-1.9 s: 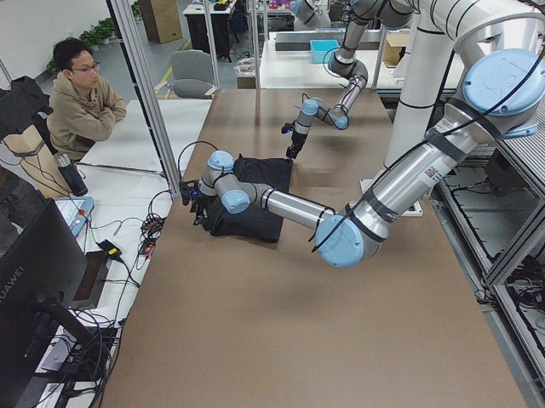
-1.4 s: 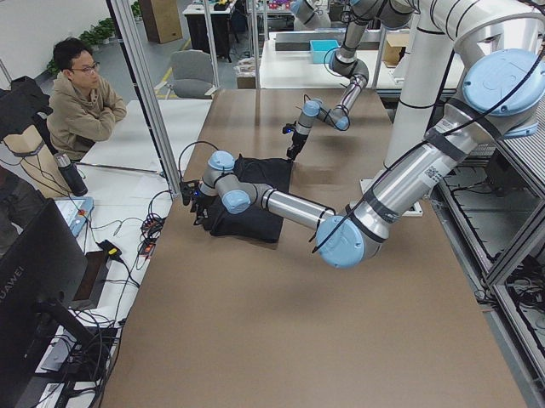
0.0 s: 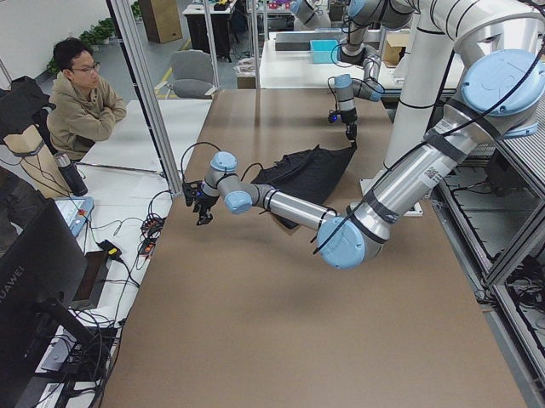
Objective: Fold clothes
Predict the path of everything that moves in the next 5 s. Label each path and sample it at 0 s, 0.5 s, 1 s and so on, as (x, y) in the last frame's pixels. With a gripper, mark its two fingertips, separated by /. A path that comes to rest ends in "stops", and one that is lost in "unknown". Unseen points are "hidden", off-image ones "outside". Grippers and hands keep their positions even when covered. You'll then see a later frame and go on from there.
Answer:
black garment: (304, 181) (308, 182) (310, 182) (310, 182) (310, 182) (307, 181) (302, 181) (276, 191) (269, 193) (263, 195) (263, 195)
left gripper: (197, 225)/(207, 223) (220, 220)/(230, 219) (244, 219)/(253, 218) (269, 224)/(276, 223) (294, 230)/(299, 228) (282, 224)/(286, 224) (266, 218)/(270, 218) (216, 199)/(219, 199) (210, 196)/(214, 195) (204, 194)/(210, 192) (203, 197)/(210, 195)
right gripper: (353, 148)/(356, 148) (349, 149)/(352, 148) (341, 149)/(345, 148) (325, 147)/(331, 146) (310, 145)/(316, 145) (308, 145)/(314, 145) (307, 145)/(313, 145) (306, 146)/(312, 145) (303, 150)/(308, 149) (300, 156)/(305, 155) (303, 170)/(309, 170)

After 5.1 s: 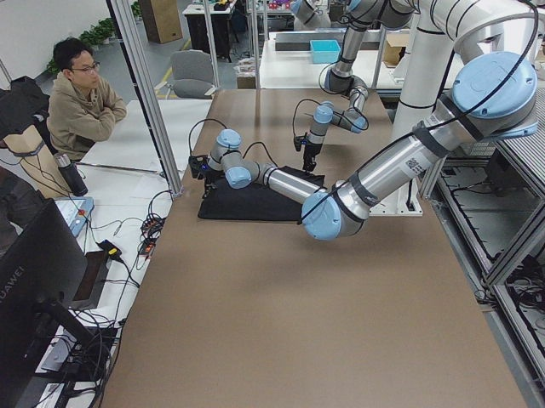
black garment: (263, 195) (263, 195) (264, 194) (270, 192) (275, 190) (276, 190) (277, 190) (277, 190) (278, 190) (281, 188) (287, 185)
left gripper: (203, 198)/(210, 196) (204, 203)/(210, 202) (206, 208)/(210, 208) (207, 210)/(211, 209) (208, 212)/(213, 211) (210, 214)/(217, 214) (211, 217)/(220, 217) (212, 219)/(221, 218) (212, 220)/(222, 220) (214, 222)/(224, 221) (215, 224)/(226, 223)
right gripper: (304, 173)/(310, 173) (304, 172)/(309, 172) (305, 171)/(308, 171) (314, 168)/(318, 168) (320, 167)/(324, 167) (321, 171)/(326, 171) (322, 175)/(328, 175) (323, 176)/(328, 176) (323, 175)/(327, 175) (325, 172)/(329, 172) (329, 164)/(333, 164)

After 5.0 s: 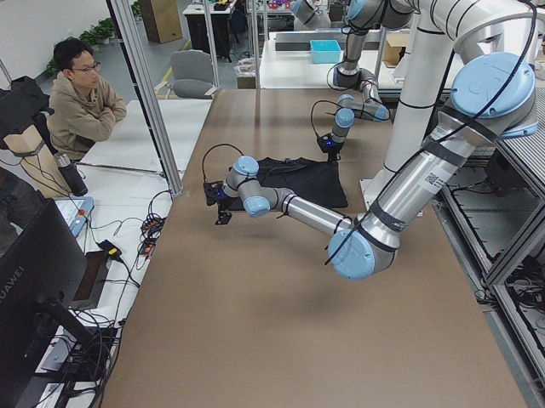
right gripper: (330, 164)/(333, 164) (324, 165)/(329, 165) (318, 167)/(324, 166) (314, 167)/(321, 166) (311, 166)/(318, 166) (307, 166)/(314, 165) (302, 166)/(309, 166) (297, 167)/(303, 166) (297, 169)/(302, 168) (300, 171)/(304, 170) (299, 166)/(303, 165)

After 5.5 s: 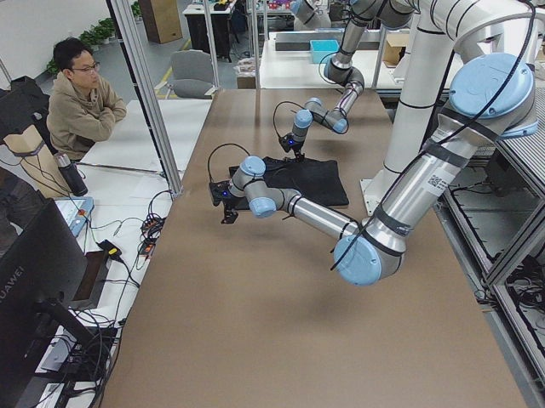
right gripper: (298, 161)/(302, 160) (288, 161)/(293, 160) (280, 166)/(285, 164) (272, 173)/(278, 172) (269, 168)/(275, 166) (267, 161)/(272, 159) (262, 159)/(268, 157) (259, 161)/(264, 159) (255, 165)/(260, 164) (254, 160)/(259, 160) (258, 156)/(263, 155)

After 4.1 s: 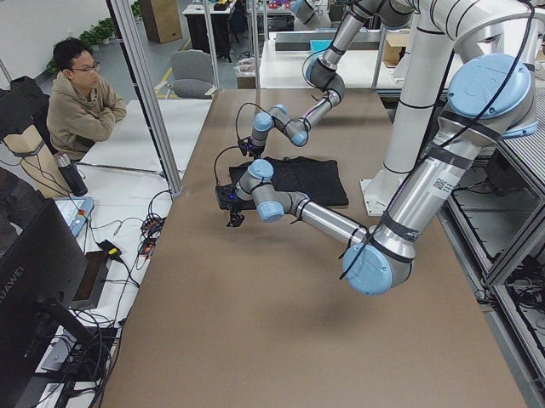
left gripper: (227, 226)/(238, 226) (227, 225)/(238, 225) (227, 223)/(239, 223) (229, 221)/(241, 221) (232, 219)/(243, 219) (234, 217)/(245, 217) (236, 215)/(248, 215) (239, 213)/(250, 213) (242, 210)/(253, 209) (245, 207)/(256, 205) (260, 203)/(271, 202)
right gripper: (255, 166)/(260, 165) (254, 160)/(259, 159) (261, 156)/(266, 156) (285, 158)/(290, 158) (309, 161)/(315, 160) (314, 163)/(320, 163) (319, 165)/(324, 165) (324, 167)/(329, 167) (326, 165)/(330, 165) (327, 162)/(331, 163) (329, 160)/(332, 161)

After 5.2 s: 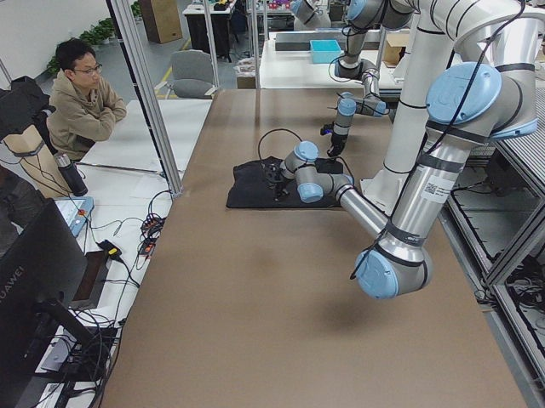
black garment: (290, 184) (292, 184) (294, 184) (295, 184) (292, 183) (285, 182) (277, 181) (273, 180) (269, 181) (265, 183) (262, 184)
left gripper: (275, 201)/(285, 200) (304, 205)/(314, 205) (333, 209)/(342, 210) (352, 211)/(358, 212) (345, 204)/(350, 204) (329, 189)/(332, 190) (311, 174)/(315, 175) (272, 171)/(275, 171) (254, 175)/(257, 175) (240, 180)/(243, 180) (226, 185)/(229, 185)
right gripper: (330, 159)/(334, 160) (334, 160)/(337, 161) (338, 161)/(341, 162) (340, 161)/(343, 162) (336, 158)/(339, 159) (327, 149)/(330, 150) (317, 140)/(320, 141) (290, 140)/(294, 141) (275, 142)/(278, 143) (261, 145)/(265, 145) (248, 147)/(251, 148)

